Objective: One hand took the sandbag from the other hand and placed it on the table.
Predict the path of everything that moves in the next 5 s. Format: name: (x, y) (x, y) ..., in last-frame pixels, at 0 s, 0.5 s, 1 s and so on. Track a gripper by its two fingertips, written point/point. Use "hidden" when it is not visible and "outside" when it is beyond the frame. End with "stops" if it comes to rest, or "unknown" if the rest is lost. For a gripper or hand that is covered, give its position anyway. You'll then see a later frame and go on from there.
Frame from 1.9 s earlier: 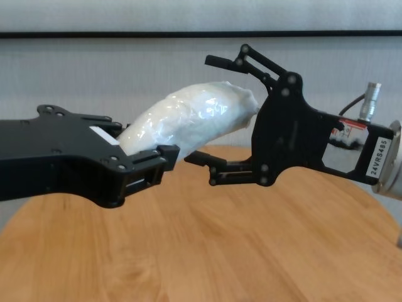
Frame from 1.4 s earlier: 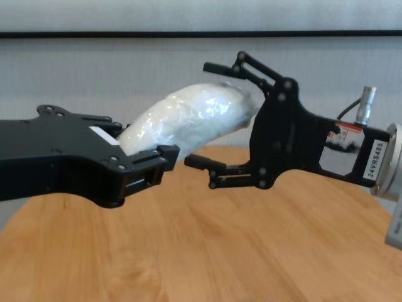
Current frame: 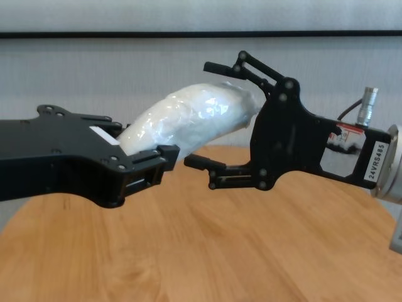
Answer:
robot's left gripper: (150, 120)/(173, 136) (150, 120)/(173, 136) (150, 120)/(173, 136) (150, 120)/(173, 136) (150, 120)/(173, 136) (150, 120)/(173, 136) (147, 117)/(178, 138) (139, 112)/(188, 145) (133, 108)/(193, 149) (131, 105)/(193, 147) (94, 90)/(159, 132)
robot's right gripper: (183, 157)/(200, 77) (184, 147)/(197, 86) (185, 141)/(195, 93) stops

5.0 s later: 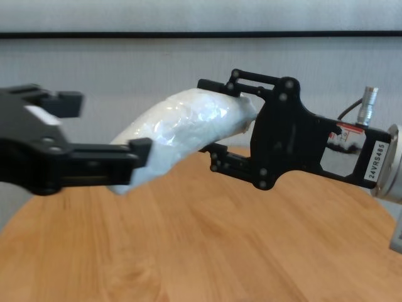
white plastic-wrapped sandbag: (180, 135) (180, 135) (183, 132) (186, 130) (203, 123) (272, 103) (320, 93) (314, 126) (318, 149) (323, 171) (325, 187)
robot's left gripper: (94, 90)/(159, 132) (76, 83)/(141, 125) (81, 85)/(146, 127) (83, 86)/(148, 128) stops
robot's right gripper: (185, 140)/(195, 94) (185, 140)/(195, 94) (185, 140)/(195, 94) (186, 139)/(196, 92) (214, 130)/(220, 85) (286, 97)/(296, 62) (322, 117)/(337, 91) (322, 148)/(336, 124) (331, 174)/(343, 150) (337, 193)/(347, 168) (337, 208)/(346, 183)

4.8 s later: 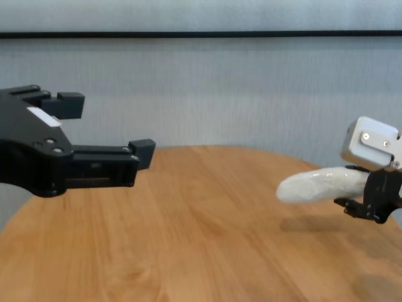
white plastic-wrapped sandbag: (325, 185) (323, 190) (321, 194) (319, 199) (321, 200) (322, 202) (319, 208) (318, 203) (317, 205) (317, 208) (316, 215)
robot's right gripper: (338, 203)/(346, 178) (336, 214)/(344, 189) (332, 218)/(340, 193) (332, 217)/(340, 193) (332, 221)/(340, 196) (333, 224)/(342, 200) (332, 231)/(341, 208) (330, 230)/(339, 208) (329, 227)/(339, 205) (328, 229)/(339, 205) (327, 235)/(342, 201)

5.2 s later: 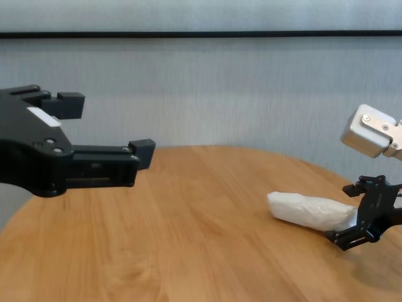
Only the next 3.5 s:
robot's left gripper: (84, 87)/(149, 129) (84, 87)/(149, 129) (84, 87)/(149, 129) (84, 88)/(148, 129) (69, 88)/(133, 126) (52, 95)/(115, 131) (47, 104)/(107, 140) (41, 102)/(101, 139)
robot's right gripper: (326, 237)/(343, 199) (325, 237)/(343, 197) (321, 227)/(338, 186) (307, 183)/(332, 143) (285, 155)/(318, 112) (262, 148)/(300, 104) (249, 154)/(288, 108) (254, 165)/(293, 115)

